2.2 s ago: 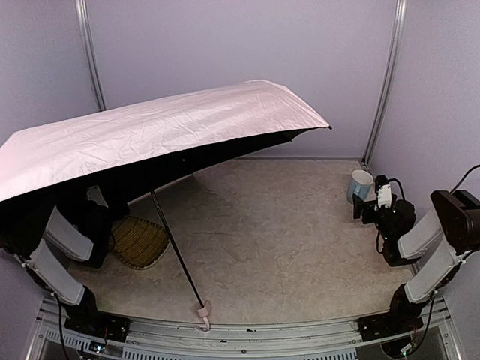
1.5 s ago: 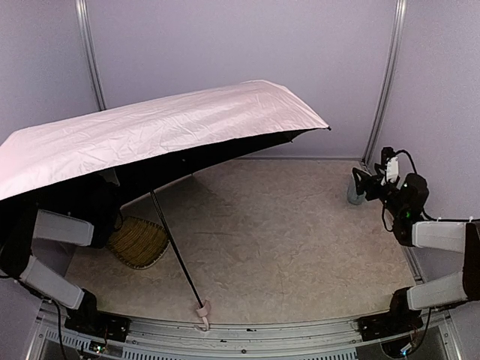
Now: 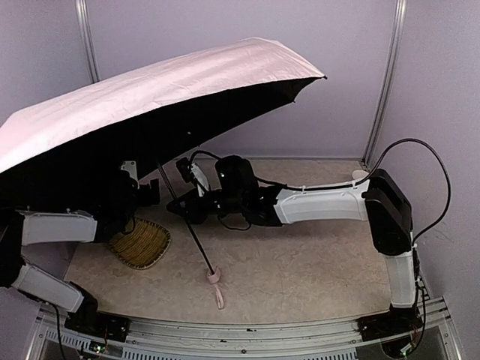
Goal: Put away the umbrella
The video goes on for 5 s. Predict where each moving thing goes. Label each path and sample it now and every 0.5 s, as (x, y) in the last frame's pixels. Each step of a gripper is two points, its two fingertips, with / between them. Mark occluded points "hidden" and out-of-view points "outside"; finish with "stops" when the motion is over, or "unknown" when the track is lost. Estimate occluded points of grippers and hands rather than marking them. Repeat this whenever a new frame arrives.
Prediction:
pink and black umbrella: (150, 124) (230, 51) (251, 38) (251, 38) (248, 43) (250, 67) (253, 82) (258, 88) stops
robot's left gripper: (129, 179)/(157, 180) (192, 169)/(213, 184) (213, 165)/(225, 184) (213, 163)/(217, 188) (235, 167)/(237, 174) (245, 182)/(246, 182) (254, 215)/(254, 215) (259, 220)/(259, 220) stops
robot's right gripper: (170, 205)/(170, 205) (215, 113)/(216, 113) (212, 110)/(212, 109) (219, 115)/(220, 114) (218, 123)/(219, 123) (229, 127)/(232, 127) (250, 102)/(253, 108) (257, 89)/(258, 97) (261, 89)/(261, 94) (263, 92)/(263, 94) (265, 92)/(265, 95)

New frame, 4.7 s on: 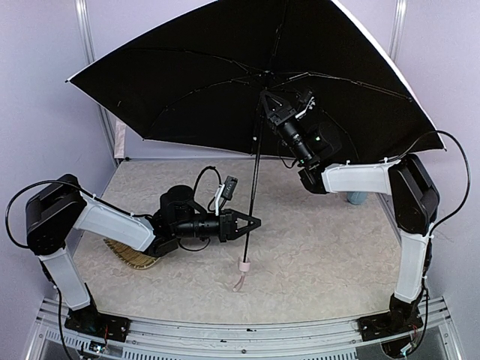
pink and black umbrella: (259, 89) (259, 89) (256, 96) (253, 104) (253, 109) (253, 111) (253, 111) (253, 111) (253, 111) (253, 110) (253, 108)
robot's left gripper: (259, 221)/(260, 221) (259, 221)/(260, 221) (259, 219)/(259, 219) (255, 220)/(256, 220) (255, 221)/(255, 221) (255, 221)/(256, 221) (256, 220)/(256, 220) (254, 219)/(255, 220) (252, 217)/(252, 218) stops
robot's right gripper: (264, 93)/(264, 95) (265, 92)/(265, 95) (262, 94)/(263, 98) (257, 99)/(267, 101) (254, 104)/(266, 104) (258, 100)/(273, 100) (261, 100)/(274, 101) (259, 105)/(270, 105) (258, 105)/(268, 105) (257, 101)/(264, 101) (256, 96)/(263, 97)

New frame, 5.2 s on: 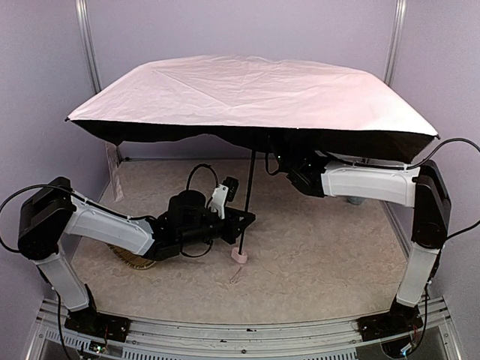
pink and black umbrella: (252, 107) (252, 115) (253, 128) (246, 137) (240, 145) (234, 154) (229, 164) (231, 171) (229, 190) (229, 191) (235, 183)
robot's left gripper: (252, 215)/(253, 216) (245, 211)/(246, 212) (243, 207)/(243, 208) (228, 168)/(229, 168) (227, 169)/(230, 171) (229, 177)/(240, 188) (234, 185)/(241, 192) (240, 192)/(240, 193) (234, 183)/(235, 184) stops
robot's right gripper: (255, 96)/(262, 96) (242, 98)/(247, 98) (233, 105)/(239, 103) (213, 160)/(217, 157) (218, 154)/(222, 151) (229, 133)/(232, 132) (226, 140)/(229, 138) (228, 143)/(231, 141) (226, 168)/(229, 166) (225, 173)/(228, 171) (228, 176)/(231, 174)

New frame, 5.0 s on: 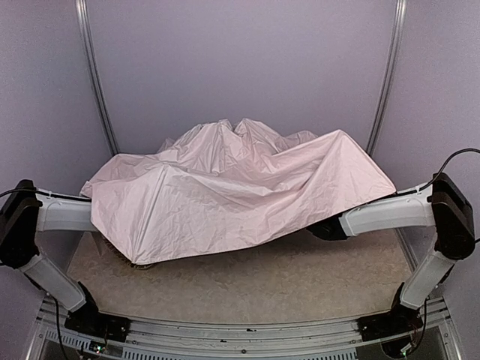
pink and black umbrella: (231, 189) (273, 130) (314, 108) (321, 123) (327, 140) (310, 165) (276, 187) (248, 184) (207, 175) (218, 204) (218, 214)
robot's left gripper: (235, 186)/(235, 186) (242, 200)/(247, 210) (232, 241)/(234, 259) (227, 239)/(227, 260) (206, 203)/(213, 226) (204, 142)/(216, 161) (228, 137)/(239, 156) (231, 148)/(233, 151) (182, 137)/(183, 140) (211, 165)/(211, 170) (243, 169)/(242, 175)
robot's right gripper: (227, 176)/(231, 174) (275, 122)/(278, 121) (313, 89)/(316, 87) (321, 76)/(324, 73) (315, 94)/(318, 90) (271, 149)/(273, 144) (242, 169)/(243, 164) (237, 191)/(243, 164) (307, 176)/(324, 149) (269, 192)/(273, 153) (224, 204)/(224, 170)

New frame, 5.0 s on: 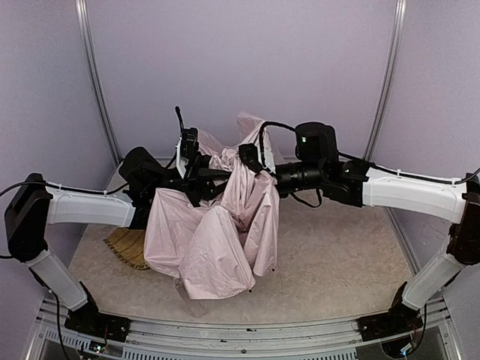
pink and black umbrella: (216, 214) (232, 213) (250, 206) (270, 193) (257, 213) (244, 217) (248, 213) (283, 180) (284, 156) (283, 153) (287, 154)
robot's left gripper: (242, 170)/(241, 175) (247, 166)/(245, 188) (194, 133)/(205, 158) (218, 193)/(226, 207) (266, 192)/(267, 194) (267, 197)/(267, 198) (258, 190)/(258, 193) (214, 161)/(223, 189) (234, 204)/(237, 235) (257, 218)/(261, 239) (254, 224)/(254, 225)
robot's right gripper: (225, 208)/(224, 171) (241, 189)/(242, 181) (273, 183)/(275, 178) (280, 172)/(282, 168) (250, 196)/(257, 179) (245, 203)/(252, 180) (244, 196)/(246, 186) (286, 153)/(286, 151) (291, 125)/(291, 123) (289, 125)/(289, 123) (295, 124)/(296, 121)

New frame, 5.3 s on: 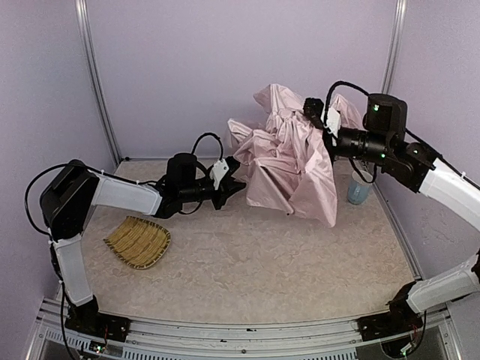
pink and black umbrella: (293, 154) (276, 207) (266, 250) (262, 270) (257, 277) (256, 274) (255, 269) (255, 264) (259, 259) (264, 262) (260, 259)
robot's left gripper: (245, 186)/(245, 186) (239, 186)/(239, 187) (242, 194)/(244, 200) (198, 156)/(220, 171) (208, 168)/(229, 192) (220, 208)/(229, 238) (242, 244)/(244, 270) (250, 265)/(246, 297) (253, 245)/(253, 246) (252, 250)/(252, 250) (247, 250)/(247, 251)
robot's right gripper: (287, 135)/(288, 132) (263, 229)/(263, 225) (254, 273)/(253, 269) (249, 270)/(249, 267) (249, 279)/(249, 245) (262, 257)/(262, 223) (258, 247)/(267, 233) (246, 246)/(253, 235) (244, 251)/(250, 241) (250, 245)/(257, 235) (271, 218)/(279, 208)

